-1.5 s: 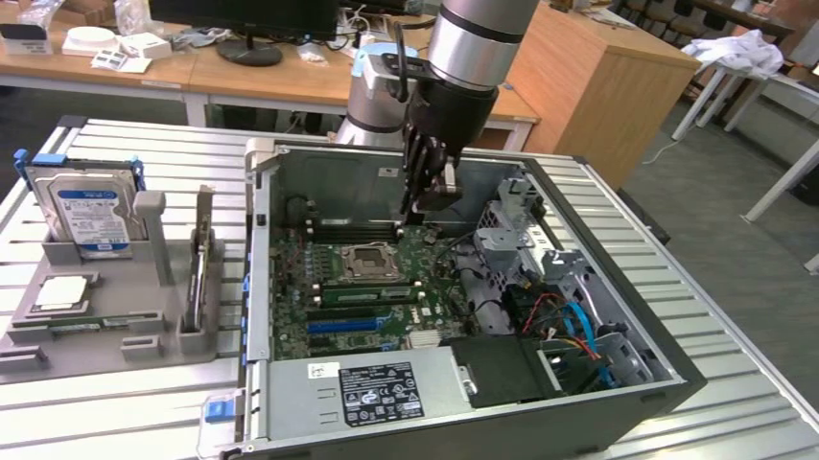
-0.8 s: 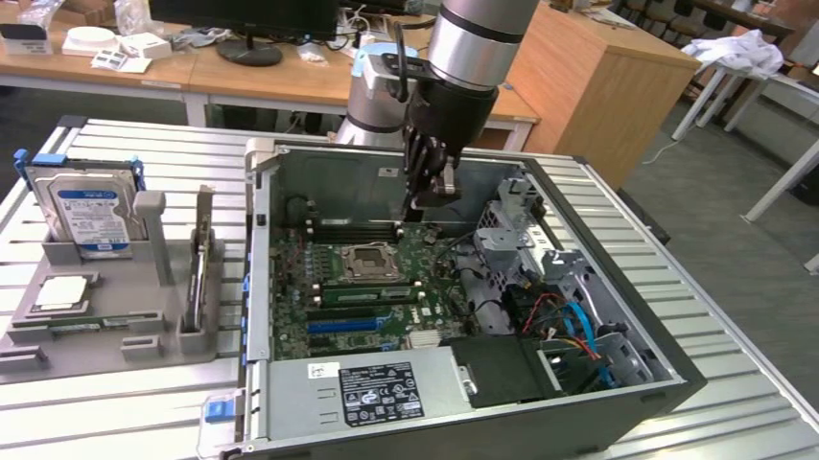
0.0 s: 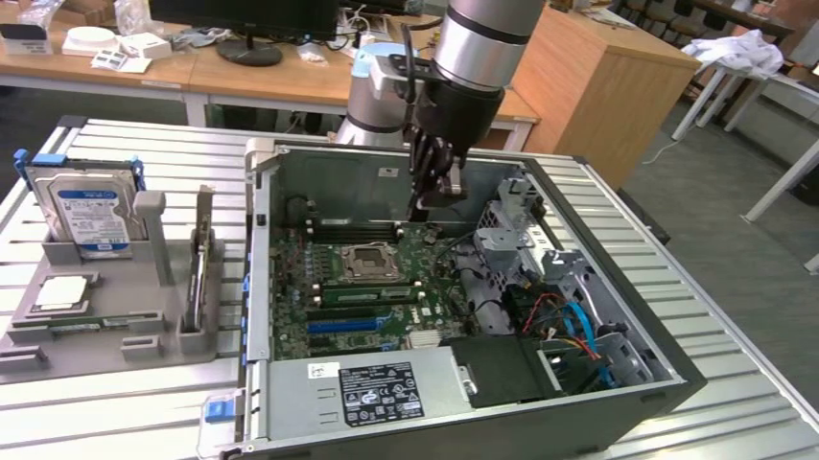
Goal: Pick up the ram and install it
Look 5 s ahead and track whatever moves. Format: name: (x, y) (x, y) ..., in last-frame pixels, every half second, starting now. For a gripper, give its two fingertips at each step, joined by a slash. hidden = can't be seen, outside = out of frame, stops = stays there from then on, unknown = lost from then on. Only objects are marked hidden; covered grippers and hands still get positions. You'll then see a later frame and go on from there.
gripper: (415, 218)/(415, 218) (425, 218)/(425, 218) (435, 218)/(435, 219) (436, 218)/(436, 219) (435, 220)/(436, 221) (434, 224)/(434, 224) (433, 228)/(433, 229) (429, 239)/(429, 239) (428, 242)/(428, 242) (427, 246)/(427, 246) (426, 248)/(426, 249)

